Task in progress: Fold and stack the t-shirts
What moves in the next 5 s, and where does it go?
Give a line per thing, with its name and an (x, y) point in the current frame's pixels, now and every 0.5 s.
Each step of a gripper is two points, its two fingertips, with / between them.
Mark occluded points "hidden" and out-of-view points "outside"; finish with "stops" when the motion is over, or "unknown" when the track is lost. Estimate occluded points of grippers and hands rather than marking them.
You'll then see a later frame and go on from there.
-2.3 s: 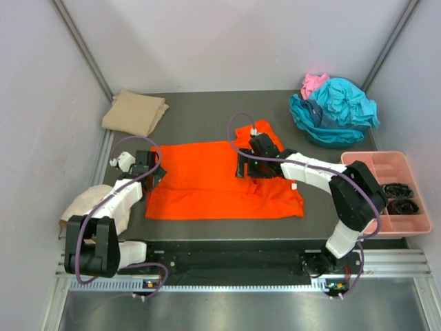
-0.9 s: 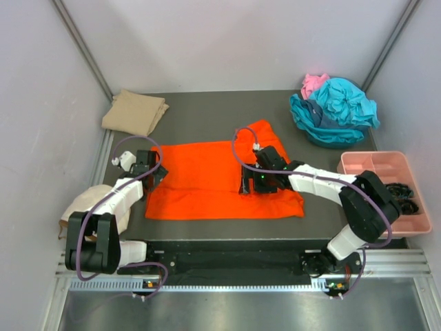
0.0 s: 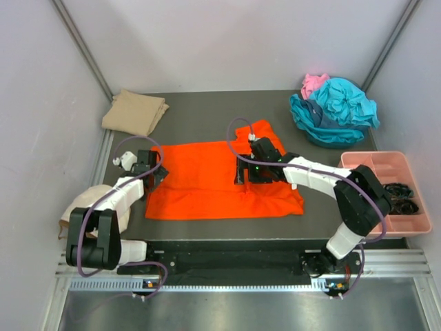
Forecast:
robot's left gripper: (146, 193)/(161, 176) (145, 169)/(160, 153) (146, 167)/(162, 151) (147, 167)/(163, 152) (147, 169)/(163, 154) (145, 170)/(161, 154) (137, 163)/(153, 150) (141, 155)/(156, 143) (144, 152)/(159, 141) (150, 149)/(159, 141) (151, 151)/(159, 143)
robot's right gripper: (235, 182)/(254, 181) (254, 132)/(275, 134) (258, 129)/(276, 131) (264, 124)/(278, 127) (266, 126)/(273, 128) (269, 128)/(269, 128) stops

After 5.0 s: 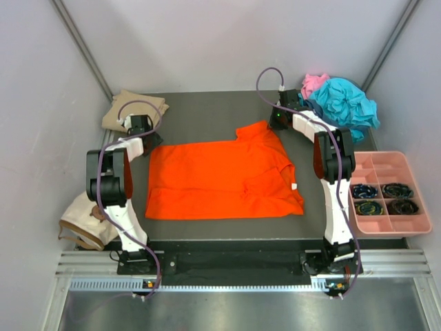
orange t-shirt: (226, 178) (226, 178) (226, 178) (227, 177) (226, 180) (226, 184) stops
robot's left gripper: (151, 151)/(159, 143) (151, 152)/(157, 147) (154, 150)/(154, 150) (154, 150)/(154, 150) (155, 160)/(155, 160) (154, 164)/(154, 164) stops
robot's right gripper: (268, 128)/(268, 128) (268, 128)/(268, 128) (268, 128)/(268, 128) (272, 118)/(272, 118) (277, 138)/(277, 138) (277, 161)/(277, 161) (276, 176)/(286, 178) (276, 169)/(284, 171) (276, 168)/(281, 169) stops

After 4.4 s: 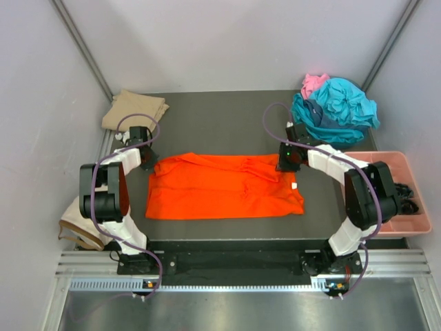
robot's left gripper: (154, 164)/(154, 164) (154, 164)/(154, 164) (150, 163)/(150, 163) (149, 154)/(149, 154) (150, 159)/(150, 159) (148, 171)/(148, 171) (149, 179)/(149, 179) (152, 187)/(152, 187) (152, 192)/(152, 192) (151, 190)/(151, 190) (150, 159)/(150, 159)
robot's right gripper: (276, 169)/(281, 170) (278, 171)/(278, 171) (285, 160)/(285, 160) (294, 163)/(294, 163) (298, 170)/(298, 170) (297, 180)/(297, 180) (295, 181)/(295, 181) (293, 185)/(293, 185) (293, 190)/(293, 190) (292, 186)/(292, 186) (277, 146)/(277, 146)

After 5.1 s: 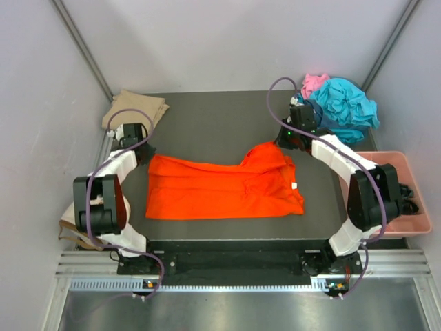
orange t-shirt: (226, 188) (226, 182) (226, 179) (227, 176) (227, 176) (227, 178) (227, 180) (227, 183) (227, 187) (227, 190) (227, 191)
robot's left gripper: (152, 155)/(152, 155) (156, 148)/(156, 148) (156, 144)/(156, 144) (156, 144)/(156, 144) (156, 144)/(156, 144) (152, 151)/(152, 151) (152, 158)/(152, 158) (150, 158)/(150, 158) (150, 166)/(150, 166) (147, 175)/(147, 175) (147, 182)/(147, 182)
robot's right gripper: (275, 143)/(275, 143) (276, 130)/(276, 130) (276, 126)/(276, 126) (272, 120)/(272, 120) (270, 116)/(270, 116) (277, 128)/(277, 128) (285, 145)/(285, 145) (291, 144)/(291, 144) (295, 158)/(295, 158) (295, 174)/(295, 174) (295, 176)/(295, 176)

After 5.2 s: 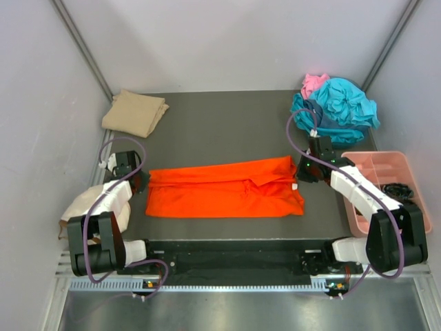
robot's left gripper: (147, 183)/(147, 183) (145, 183)/(145, 183) (141, 189)/(145, 182) (136, 179)/(140, 172) (138, 177)/(142, 171) (147, 177)/(150, 172) (148, 176)/(152, 170) (149, 175)/(152, 170) (150, 179)/(153, 174) (152, 178)/(152, 178) (151, 169)/(151, 169)
robot's right gripper: (295, 177)/(295, 177) (296, 176)/(296, 176) (288, 179)/(307, 185) (282, 176)/(301, 181) (259, 184)/(275, 186) stops

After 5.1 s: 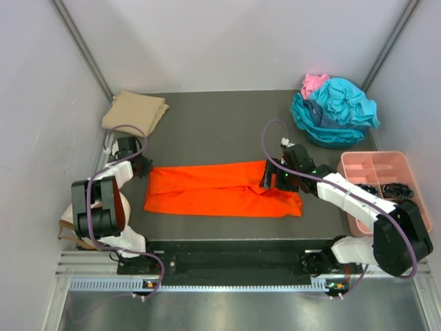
robot's left gripper: (151, 168)/(151, 168) (151, 165)/(151, 165) (152, 165)/(152, 165) (152, 164)/(152, 164) (150, 155)/(150, 155) (151, 156)/(152, 153) (148, 155)/(151, 149) (151, 160)/(154, 155) (150, 162)/(154, 156) (144, 160)/(148, 154) (146, 164)/(150, 158)
robot's right gripper: (260, 185)/(278, 188) (261, 190)/(279, 192) (266, 205)/(284, 208) (265, 203)/(283, 208) stops

